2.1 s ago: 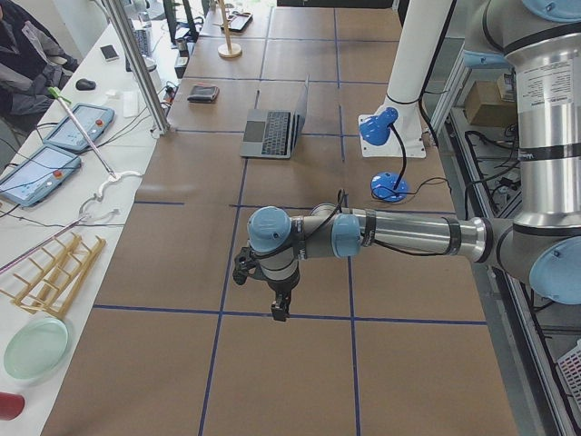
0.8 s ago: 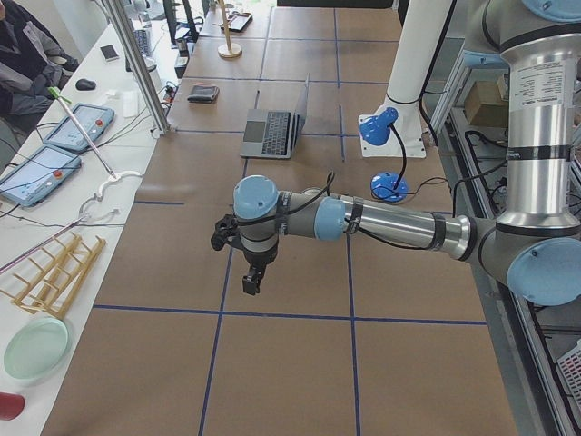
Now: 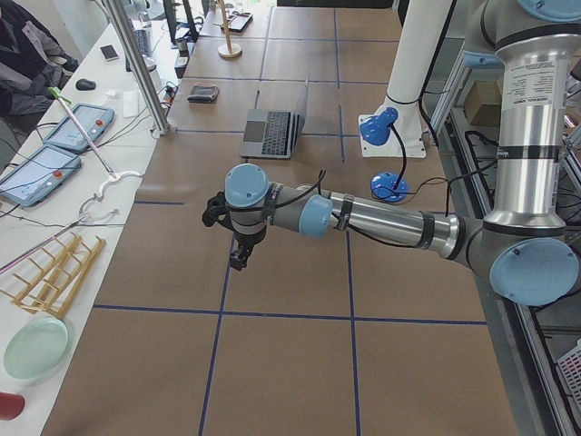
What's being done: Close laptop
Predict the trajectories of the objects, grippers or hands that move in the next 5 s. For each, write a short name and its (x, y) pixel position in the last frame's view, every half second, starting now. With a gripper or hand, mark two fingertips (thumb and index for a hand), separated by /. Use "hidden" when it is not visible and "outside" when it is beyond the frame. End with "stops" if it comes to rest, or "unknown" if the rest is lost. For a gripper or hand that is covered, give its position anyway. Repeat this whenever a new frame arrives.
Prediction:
robot's left gripper: (243, 265)/(259, 238) (255, 251)/(269, 226) (270, 233)/(280, 207) (287, 210)/(294, 185) (305, 192)/(310, 169) (315, 177)/(319, 155) (316, 154)/(317, 144) (320, 135)/(320, 135) (315, 127)/(315, 127) stops
robot's right gripper: (298, 10)/(293, 3) (303, 19)/(296, 13) (306, 38)/(301, 34) (318, 59)/(314, 57) (326, 71)/(322, 70) (328, 80)/(326, 80) (327, 87)/(326, 87) (326, 90)/(326, 90) (323, 90)/(323, 90) (313, 86)/(313, 86) (309, 85)/(309, 85)

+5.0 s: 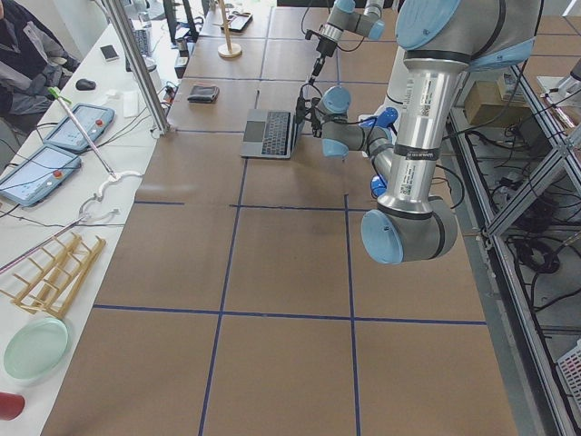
robot's left gripper: (314, 127)/(314, 127) (310, 125)/(310, 125) (301, 124)/(301, 123) (294, 121)/(294, 121) (288, 121)/(288, 121) (281, 124)/(281, 124) (276, 128)/(276, 127) (271, 134)/(271, 134) (261, 146)/(261, 146) (260, 151)/(260, 150) (261, 158)/(261, 147)
robot's right gripper: (309, 85)/(309, 85) (307, 83)/(307, 83) (304, 82)/(304, 82) (300, 80)/(300, 80) (295, 79)/(295, 79) (288, 79)/(288, 79) (276, 83)/(276, 83) (265, 90)/(265, 90) (259, 102)/(259, 102) (258, 109)/(259, 108) (263, 110)/(268, 101)

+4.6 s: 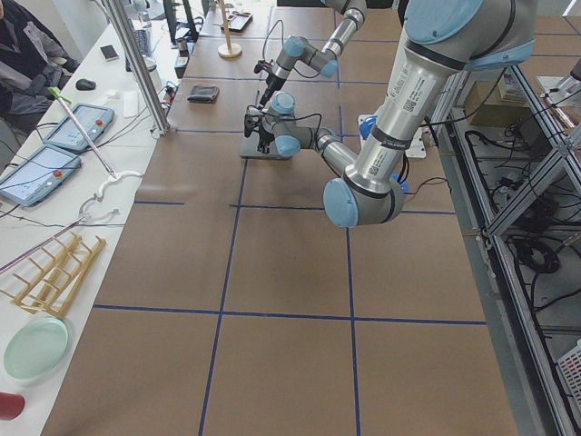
hand on the left: outside outside (5, 42)/(10, 40) outside outside outside outside outside outside (45, 79)/(48, 85) (52, 82)/(52, 89)
robot's left gripper: (260, 152)/(260, 149) (263, 160)/(263, 146) (265, 168)/(269, 152) (251, 201)/(262, 184) (237, 274)/(251, 249) (269, 321)/(277, 289) (273, 324)/(281, 292) (275, 326)/(283, 293) (272, 327)/(281, 294) (275, 332)/(284, 300) (279, 334)/(287, 301)
robot's right gripper: (259, 110)/(260, 108) (265, 107)/(269, 97) (273, 81)/(272, 71) (276, 49)/(272, 40) (287, 21)/(282, 14) (297, 14)/(294, 9) stops

